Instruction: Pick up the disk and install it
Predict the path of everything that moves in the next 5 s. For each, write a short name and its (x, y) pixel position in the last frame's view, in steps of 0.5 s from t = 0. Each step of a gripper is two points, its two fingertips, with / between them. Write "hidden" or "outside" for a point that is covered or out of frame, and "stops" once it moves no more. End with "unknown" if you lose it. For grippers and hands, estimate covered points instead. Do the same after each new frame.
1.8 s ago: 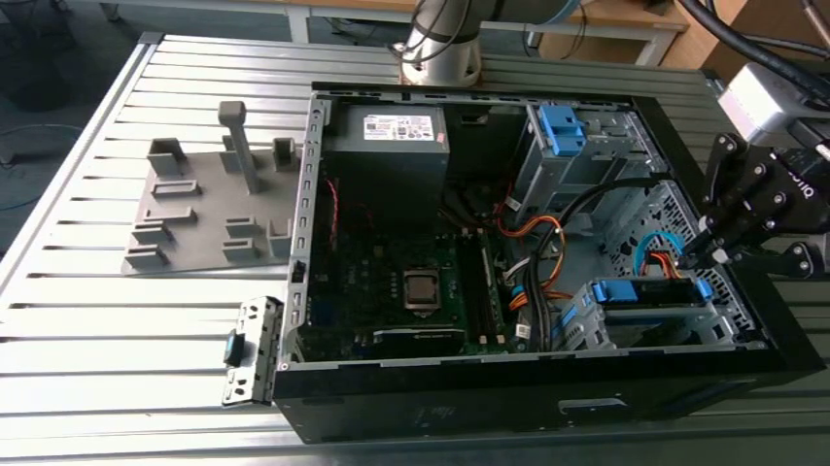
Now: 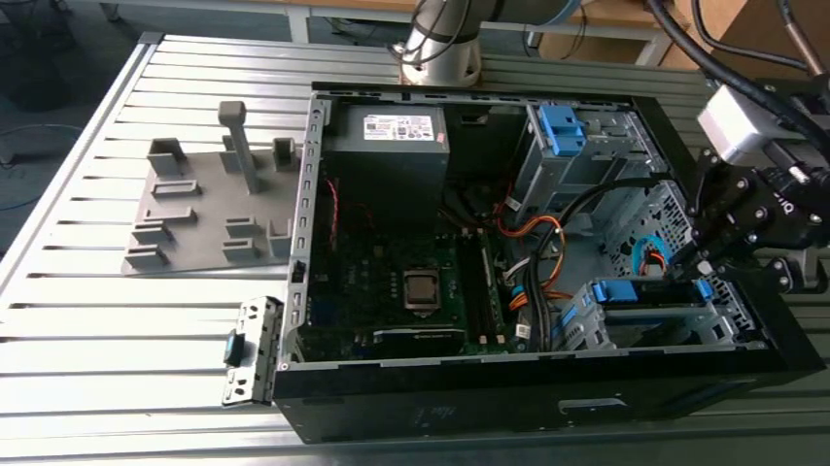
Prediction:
gripper: (678, 266)/(681, 272) (671, 262)/(673, 268) (668, 269)/(670, 275) (666, 271)/(668, 277) (666, 272)/(668, 278) (665, 273)/(667, 279) (663, 274)/(666, 280) (663, 276)/(665, 282) stops

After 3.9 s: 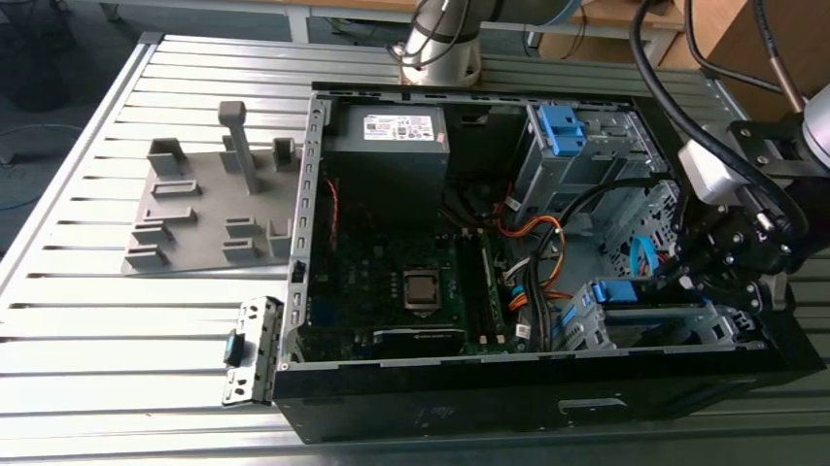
gripper: (663, 278)/(665, 284) (662, 280)/(664, 286) (661, 280)/(664, 287) (660, 277)/(665, 290) (667, 270)/(672, 284) (668, 269)/(673, 282) (670, 277)/(670, 277) (667, 279)/(667, 279) (665, 280)/(665, 281) (668, 279)/(669, 279) (680, 272)/(680, 272)

